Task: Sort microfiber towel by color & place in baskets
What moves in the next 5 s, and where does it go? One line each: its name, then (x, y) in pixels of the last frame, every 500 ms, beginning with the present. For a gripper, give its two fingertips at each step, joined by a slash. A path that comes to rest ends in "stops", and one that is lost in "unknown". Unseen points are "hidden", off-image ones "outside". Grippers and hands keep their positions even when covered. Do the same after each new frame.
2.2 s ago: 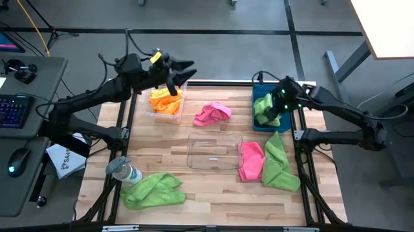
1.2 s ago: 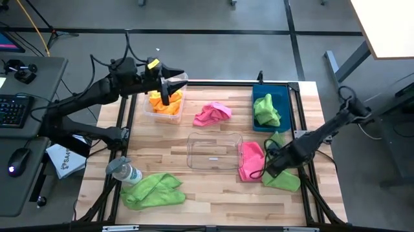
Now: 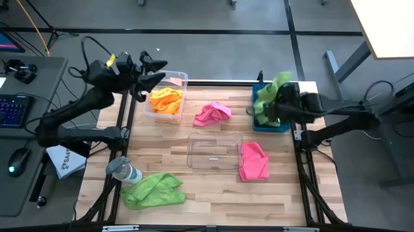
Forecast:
green microfiber towel: (270, 95) (269, 105) (267, 112) stops
green microfiber towel: (153, 192) (153, 192) (153, 192) (153, 192) (153, 192) (153, 192) (155, 192) (214, 110) (243, 96) (261, 93) (269, 100)
robot's left gripper: (167, 62)/(165, 73) (187, 78)/(187, 87) (185, 79)/(189, 89) (185, 109)/(186, 119) (169, 172)/(167, 183) (162, 179)/(161, 189) (167, 187)/(167, 187) (205, 106)/(205, 106) (241, 77)/(241, 77) (258, 83)/(258, 83) (272, 91)/(272, 91)
robot's right gripper: (277, 98)/(277, 98) (273, 109)/(273, 109) (270, 113)/(277, 110) (265, 97)/(278, 93) (264, 98)/(277, 94) (264, 101)/(275, 93) (262, 95)/(272, 86) (257, 83)/(266, 75) (260, 61)/(266, 53) (264, 72)/(277, 70) (269, 87)/(280, 84)

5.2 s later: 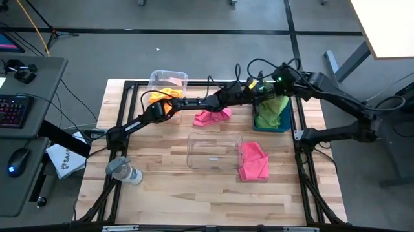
green microfiber towel: (272, 103) (271, 107) (269, 108) (268, 111) (267, 112) (269, 113) (271, 113) (271, 111) (271, 110) (270, 109) (269, 108)
robot's left gripper: (271, 94)/(272, 95) (269, 89)/(271, 98) (259, 89)/(261, 97) (256, 92)/(258, 99) (224, 72)/(227, 79) (181, 31)/(185, 39) (156, 16)/(163, 26) (154, 14)/(161, 22) (153, 13)/(160, 20) (153, 18)/(160, 26) (153, 16)/(160, 26)
robot's right gripper: (275, 87)/(278, 86) (277, 84)/(277, 84) (270, 93)/(270, 93) (270, 89)/(270, 89) (257, 99)/(257, 99) (258, 108)/(258, 108) (275, 108)/(275, 108) (268, 105)/(268, 105) (267, 86)/(269, 85) (274, 120)/(283, 118) (271, 124)/(272, 124)

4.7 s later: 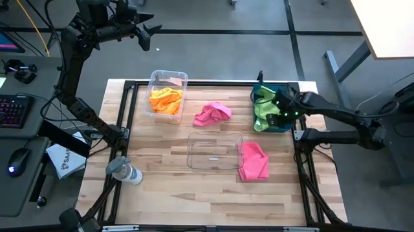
pink microfiber towel: (253, 162) (253, 162) (253, 162) (253, 162) (259, 163) (265, 165) (262, 149) (235, 139) (220, 150) (219, 154) (217, 153)
robot's left gripper: (153, 17)/(160, 26) (153, 16)/(160, 26) (151, 15)/(159, 24) (151, 15)/(159, 24) (175, 35)/(178, 43) (217, 90)/(218, 100) (201, 102)/(200, 118) (211, 104)/(211, 118) (200, 100)/(201, 111) (203, 97)/(207, 106) (209, 100)/(212, 109)
robot's right gripper: (274, 125)/(281, 124) (270, 113)/(270, 113) (269, 118)/(271, 117) (265, 115)/(274, 113) (257, 150)/(266, 146) (254, 159)/(261, 152) (273, 147)/(274, 147) (234, 134)/(234, 134) (221, 155)/(222, 153) (224, 143)/(227, 134) (242, 110)/(246, 103)

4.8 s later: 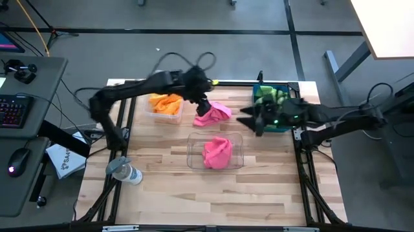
pink microfiber towel: (212, 114) (212, 114) (210, 114) (221, 98) (215, 140) (215, 150) stops
robot's left gripper: (206, 98)/(210, 106) (212, 106)/(215, 114) (210, 109)/(211, 114) (215, 96)/(215, 96) (210, 127)/(210, 127) (209, 154)/(209, 154) (211, 155)/(211, 159) (205, 130)/(206, 139) (177, 97)/(179, 102) (166, 111)/(166, 111) (164, 116)/(164, 116)
robot's right gripper: (236, 120)/(239, 112) (239, 112)/(244, 105) (235, 113)/(240, 106) (248, 103)/(252, 95) (258, 100)/(263, 91) (257, 103)/(263, 94) (257, 102)/(263, 94) (258, 103)/(263, 95) (259, 109)/(260, 104) (259, 115)/(259, 114) (264, 126)/(264, 126)

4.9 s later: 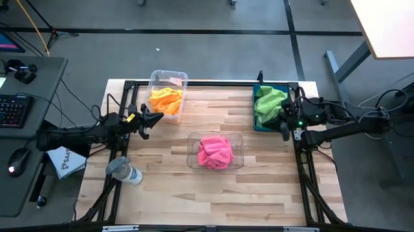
robot's left gripper: (164, 115)/(164, 115) (164, 117)/(164, 117) (162, 117)/(162, 117) (163, 122)/(163, 122) (163, 123)/(163, 123) (163, 123)/(163, 123) (163, 128)/(163, 128) (163, 132)/(163, 132) stops
robot's right gripper: (262, 124)/(262, 124) (276, 134)/(276, 134) (269, 139)/(269, 139) (264, 138)/(264, 138) stops

